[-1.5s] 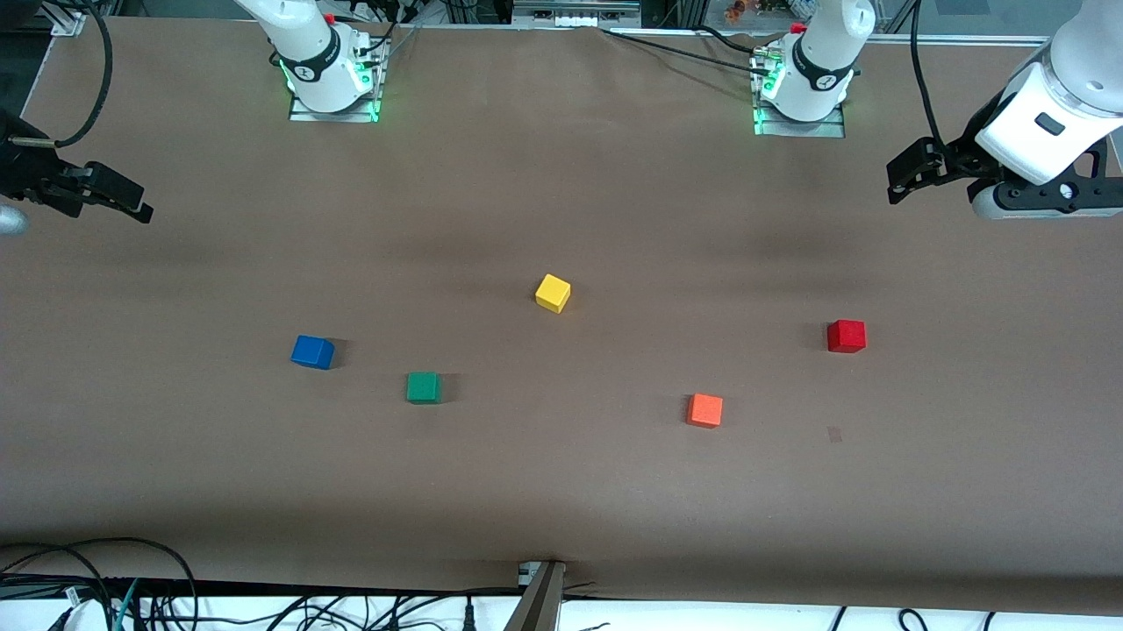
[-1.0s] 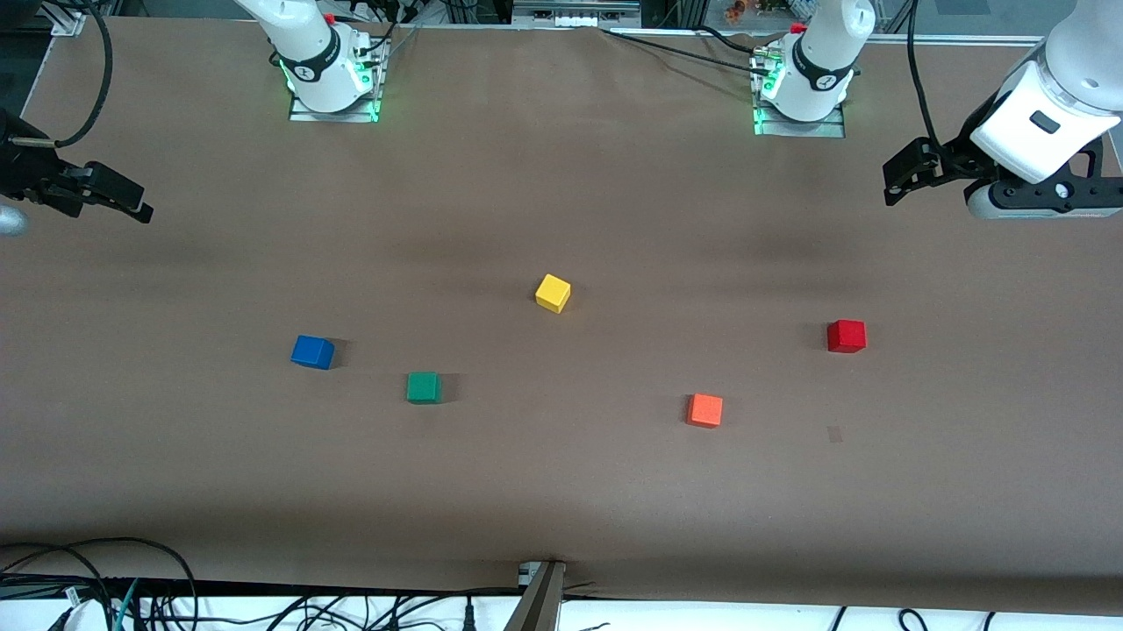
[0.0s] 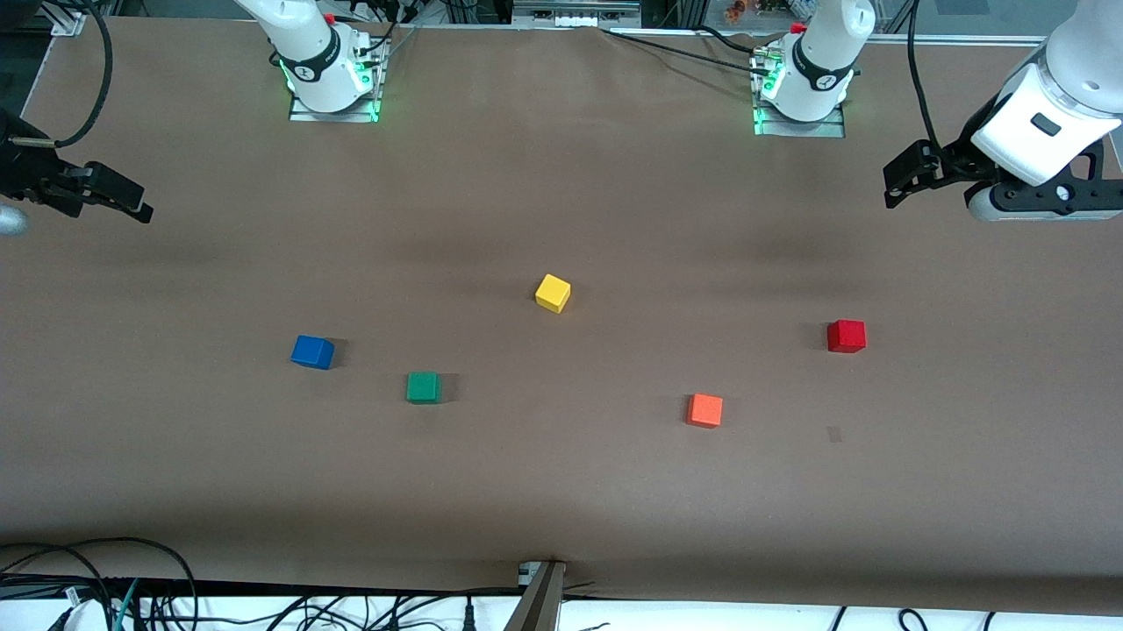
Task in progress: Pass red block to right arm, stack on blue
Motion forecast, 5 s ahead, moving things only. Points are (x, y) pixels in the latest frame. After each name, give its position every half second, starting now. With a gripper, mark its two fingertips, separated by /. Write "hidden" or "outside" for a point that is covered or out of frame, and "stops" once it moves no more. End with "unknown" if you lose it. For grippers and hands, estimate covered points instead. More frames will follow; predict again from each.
robot's left gripper: (888, 201)/(961, 201) (881, 210)/(953, 210) (888, 217)/(959, 215) (883, 251)/(948, 247) (888, 254)/(953, 250) (876, 273)/(937, 268) (844, 328)/(894, 322) (834, 341)/(881, 336) (829, 332)/(875, 331) (836, 332)/(864, 332) (837, 334)/(865, 337)

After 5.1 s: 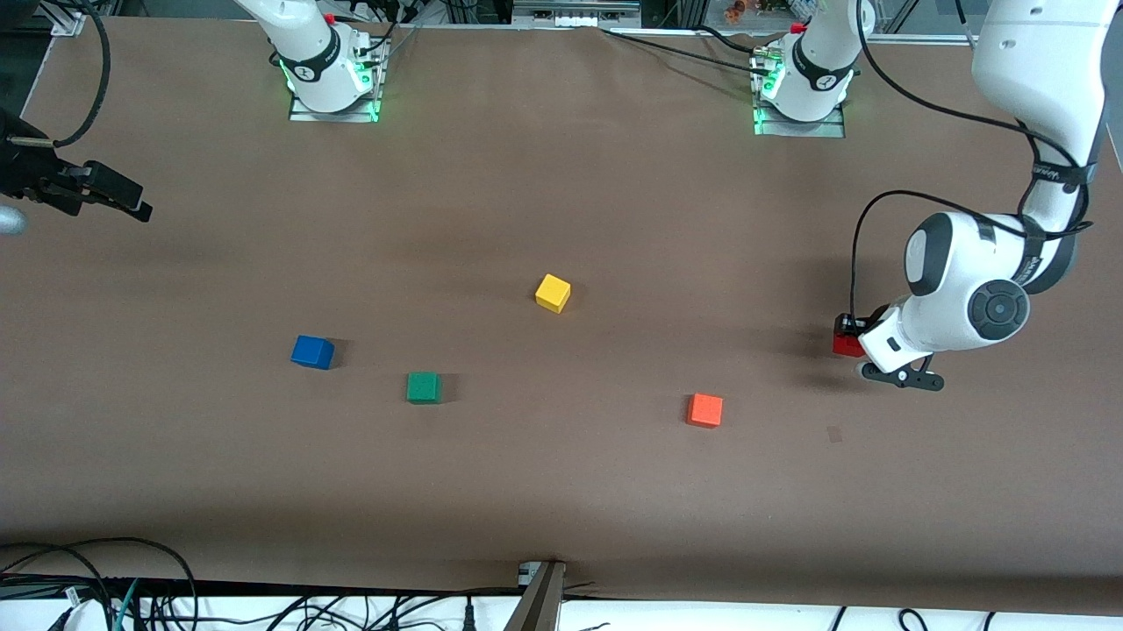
red block: (849, 338) (847, 327) (803, 317) (733, 309) (663, 301) (572, 267) (492, 233) (454, 236) (454, 248) stops
robot's left gripper: (838, 332)/(866, 337) (850, 316)/(881, 325) (796, 291)/(824, 309) (747, 295)/(760, 326) (664, 281)/(663, 316) (556, 231)/(548, 267) (500, 216)/(490, 253) (461, 218)/(453, 254) (462, 230)/(454, 267) stops
robot's right gripper: (81, 209)/(145, 215) (70, 207)/(133, 215) (85, 200)/(146, 206) (147, 201)/(195, 202) (256, 236)/(280, 236) (374, 281)/(381, 286) (423, 279)/(420, 292) (446, 256)/(443, 270) (451, 233)/(450, 243) (453, 236)/(452, 244) (458, 242)/(458, 246)

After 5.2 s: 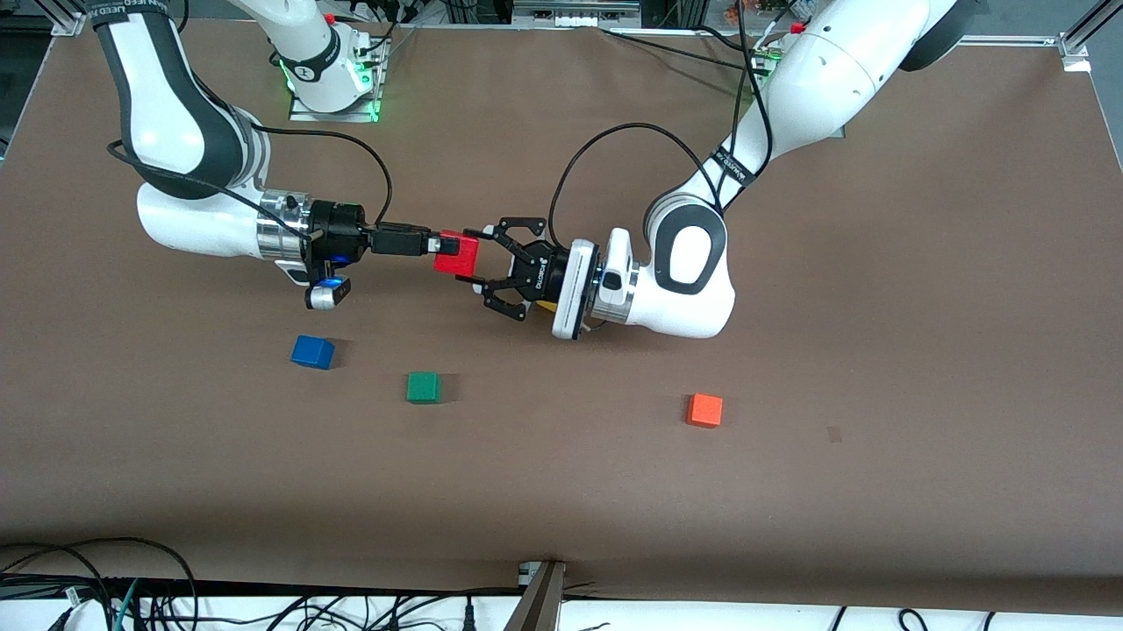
red block: (456, 254) (423, 274) (390, 294) (360, 312) (339, 324) (317, 337) (300, 347) stops
robot's left gripper: (463, 233)/(455, 272) (496, 249)/(486, 313) (606, 299)/(600, 364) (754, 249)/(744, 317) (840, 188)/(856, 258) (889, 193)/(932, 253) (916, 196)/(978, 245) (949, 192)/(1024, 225) (948, 197)/(1023, 207) (932, 189)/(1005, 191) (923, 187)/(992, 190)
robot's right gripper: (458, 242)/(458, 246) (451, 243)/(456, 244) (407, 267)/(425, 265) (335, 314)/(361, 310) (288, 335)/(316, 332) (283, 343)/(311, 340) (272, 343)/(319, 338) (201, 330)/(258, 328) (111, 263)/(179, 261) (50, 229)/(122, 233) (64, 199)/(131, 209)

